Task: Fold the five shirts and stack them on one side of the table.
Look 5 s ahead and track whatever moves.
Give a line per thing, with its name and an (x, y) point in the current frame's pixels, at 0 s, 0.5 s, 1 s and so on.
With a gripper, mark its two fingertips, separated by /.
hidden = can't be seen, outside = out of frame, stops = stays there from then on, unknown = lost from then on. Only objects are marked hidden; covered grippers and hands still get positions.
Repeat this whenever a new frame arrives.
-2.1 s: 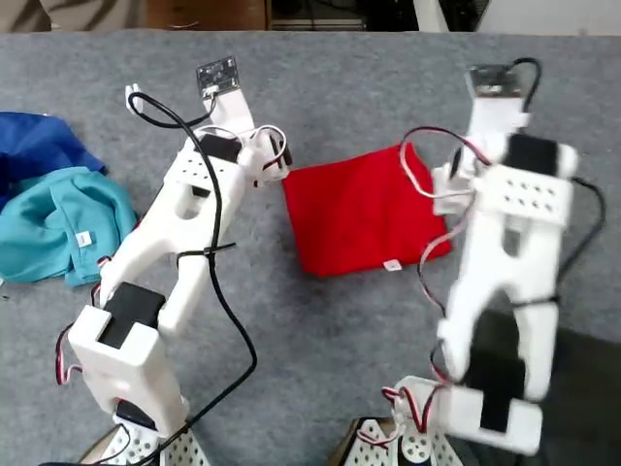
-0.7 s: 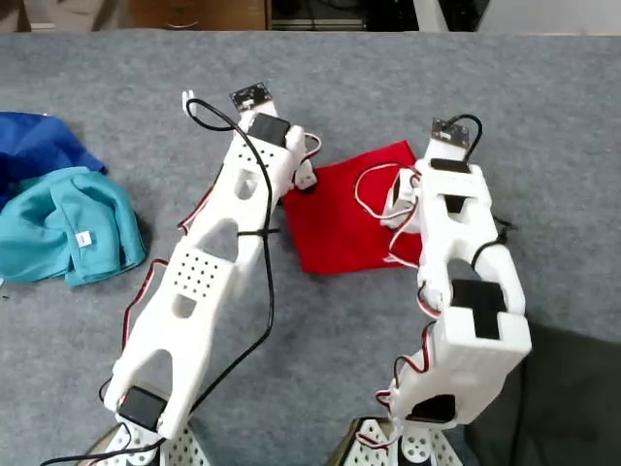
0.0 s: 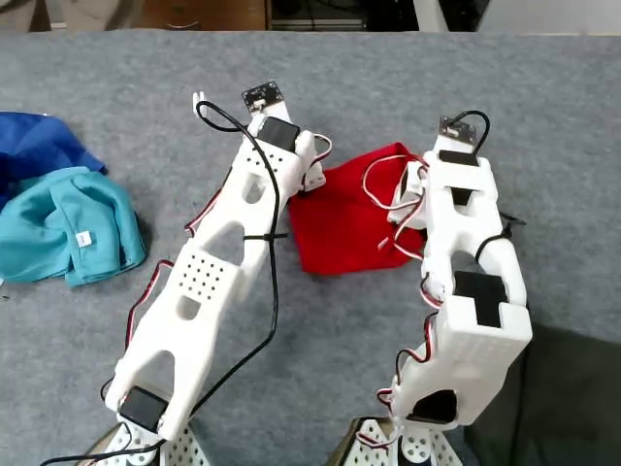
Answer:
red shirt: (365, 212) (448, 244) (531, 277) (550, 364) (547, 387) stops
left gripper: (293, 196)/(299, 192) (376, 231)/(382, 229) (459, 265)/(465, 266) (491, 339)/(497, 341) (471, 308)/(491, 316) (391, 224)/(427, 235) (170, 78)/(209, 78) outside outside outside outside
right gripper: (434, 225)/(425, 223) outside outside outside outside outside outside (530, 267)/(485, 274) (510, 260)/(467, 273) (491, 253)/(449, 272) (481, 252)/(440, 275)

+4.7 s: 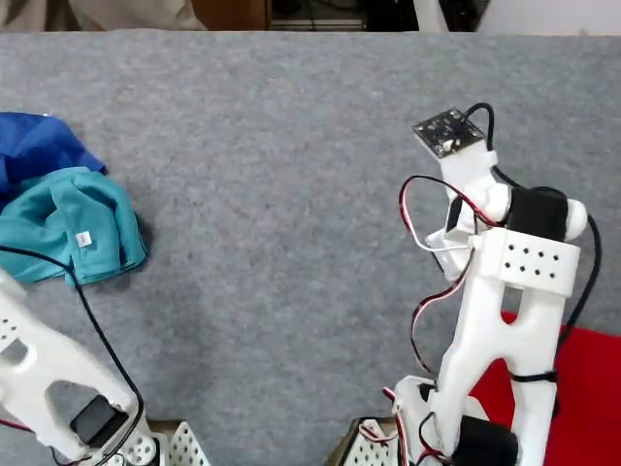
blue shirt: (36, 152) (35, 153) (35, 154) (38, 161) (165, 221) (194, 249) (192, 261) stops
left gripper: outside outside outside outside (153, 212)/(161, 211) (160, 233)/(231, 231) (163, 243)/(244, 243) (150, 270)/(244, 258) (103, 280)/(175, 263) (56, 289)/(107, 269) (22, 295)/(59, 279)
right gripper: (483, 250)/(441, 272) (479, 252)/(439, 277) (475, 254)/(437, 282) (475, 254)/(437, 282) (475, 250)/(436, 270) (474, 252)/(435, 272) (472, 254)/(433, 274) (462, 250)/(425, 268) (401, 222)/(369, 240) (339, 194)/(313, 212) (282, 195)/(260, 214)

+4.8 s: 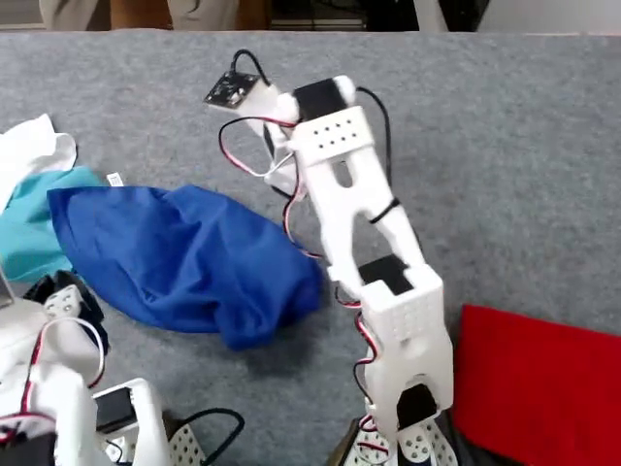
blue shirt: (188, 261) (188, 261) (191, 260) (226, 243) (274, 218) stops
teal shirt: (70, 230) (70, 230) (70, 230) (72, 231) (76, 233) (76, 233) (61, 236) (47, 240) stops
left gripper: (27, 295)/(66, 272) (13, 296)/(49, 290) (6, 302)/(40, 305) (9, 310)/(42, 308) (54, 298)/(89, 282) (121, 263)/(155, 235) (61, 240)/(82, 215) (29, 215)/(44, 186) (147, 182)/(184, 138) (160, 209)/(186, 176) (164, 200)/(176, 186)
right gripper: (303, 177)/(279, 195) (251, 222)/(230, 243) (226, 246)/(212, 262) (279, 223)/(274, 228) (348, 190)/(342, 195) (355, 186)/(349, 191) stops

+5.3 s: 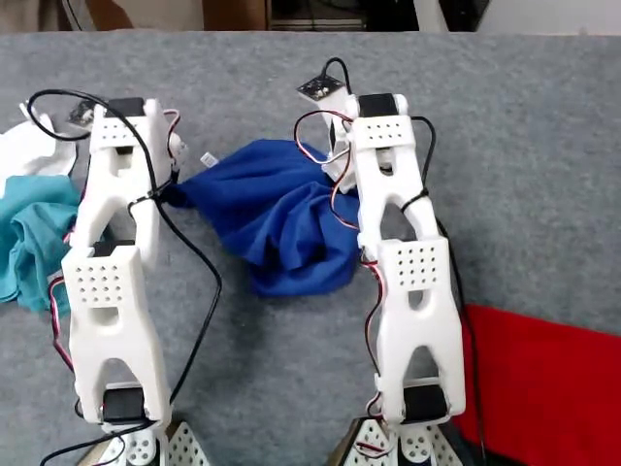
blue shirt: (276, 215) (262, 210) (244, 205) (255, 232) (248, 252) (244, 276) (262, 292) (245, 303) (217, 315) (197, 326) (192, 326)
left gripper: (164, 196)/(170, 191) (146, 118)/(151, 114) (130, 89)/(137, 83) (129, 235)/(135, 229) (112, 315)/(118, 309) (104, 330)/(110, 325) (101, 323)/(107, 319) (67, 324)/(71, 318) (24, 332)/(28, 325) (0, 340)/(3, 333) outside
right gripper: (355, 186)/(349, 191) (365, 161)/(335, 173) (388, 167)/(355, 183) (376, 189)/(345, 209) (337, 213)/(310, 231) (320, 249)/(308, 257) (362, 281)/(351, 289) (322, 245)/(302, 259) (273, 208)/(247, 227) (251, 207)/(226, 229) (233, 225)/(213, 249)

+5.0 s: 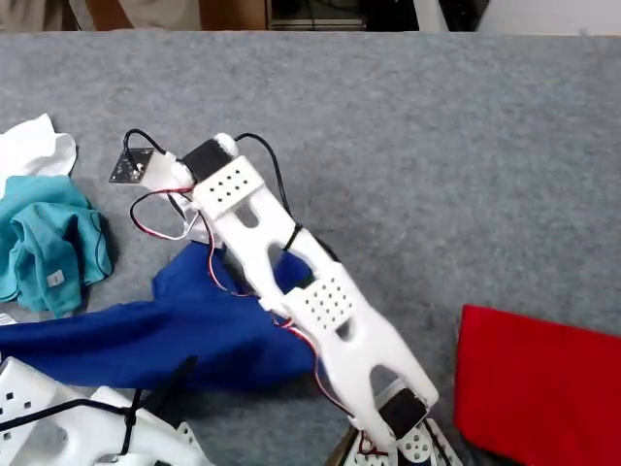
blue shirt: (192, 326) (192, 326) (192, 326) (192, 326) (193, 279) (221, 225) (288, 229) (355, 232) (301, 207) (274, 183) (279, 182)
left gripper: outside outside outside outside (4, 280)/(7, 272) (0, 198)/(2, 191) (0, 170)/(3, 162) (0, 142)/(4, 134) (26, 107)/(30, 100) (73, 76)/(78, 68) (101, 76)/(107, 69)
right gripper: (233, 225)/(213, 249) (223, 249)/(210, 264) (212, 260)/(206, 266) (215, 254)/(210, 260) (243, 163)/(236, 169) (335, 95)/(327, 101) (464, 125)/(457, 131) (593, 154)/(587, 161) (516, 86)/(507, 91) (445, 32)/(437, 36) (427, 23)/(419, 26)

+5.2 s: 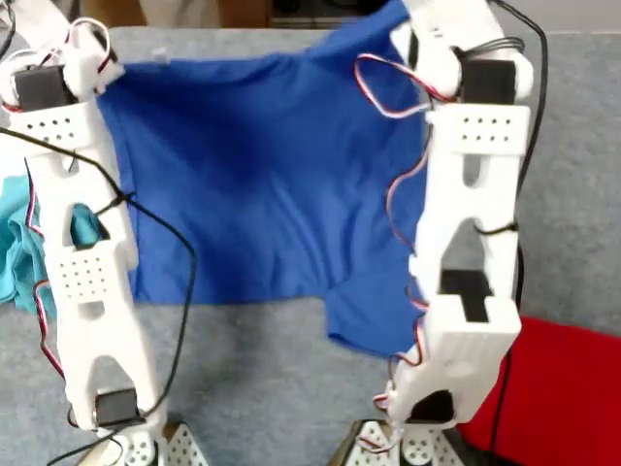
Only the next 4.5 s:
blue shirt: (279, 187) (283, 205) (287, 223) (291, 241) (293, 244) stops
left gripper: (105, 84)/(111, 77) (111, 132)/(117, 128) (118, 181)/(124, 178) (124, 229)/(131, 229) (128, 255)/(135, 255) (127, 265)/(136, 267) (123, 261)/(142, 266) (76, 233)/(115, 229) (130, 208)/(159, 202) (133, 212)/(161, 209)
right gripper: (423, 23)/(415, 27) (424, 110)/(417, 114) (426, 197)/(418, 201) (427, 283)/(419, 288) (433, 323)/(426, 329) (427, 342)/(420, 348) (430, 340)/(419, 349) (442, 332)/(415, 353) (396, 291)/(369, 313) (377, 288)/(351, 308)

